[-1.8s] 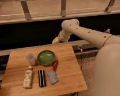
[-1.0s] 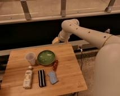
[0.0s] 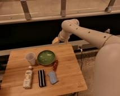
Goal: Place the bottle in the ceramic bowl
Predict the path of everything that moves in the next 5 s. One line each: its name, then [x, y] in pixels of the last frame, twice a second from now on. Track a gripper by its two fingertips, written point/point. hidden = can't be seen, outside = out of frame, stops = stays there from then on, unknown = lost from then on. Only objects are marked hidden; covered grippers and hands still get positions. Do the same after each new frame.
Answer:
robot's right gripper: [53, 44]/[65, 44] [53, 45]/[65, 44] [43, 47]/[55, 44] [38, 47]/[49, 45] [38, 50]/[50, 47] [36, 60]/[49, 57] [33, 64]/[46, 60] [30, 66]/[43, 60] [19, 77]/[33, 68] [18, 77]/[31, 69] [22, 76]/[35, 69]

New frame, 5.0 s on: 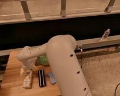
white drink bottle with yellow label: [28, 78] [30, 78] [31, 79] [31, 79] [30, 73] [31, 64] [33, 56] [36, 54] [41, 53] [47, 51] [48, 53]
robot's right gripper: [22, 76]/[35, 69] [25, 77]/[35, 72] [28, 75]/[31, 74] [29, 74]/[30, 74] [28, 69]/[29, 68] [29, 57]/[30, 57] [32, 51]/[33, 51] [34, 50]/[35, 50] [38, 48]/[38, 48] [47, 48]/[48, 48] [47, 51]/[48, 51]

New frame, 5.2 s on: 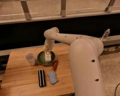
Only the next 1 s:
robot's right gripper: [47, 51]/[48, 51] [43, 51]/[51, 50] [42, 51]/[53, 50]

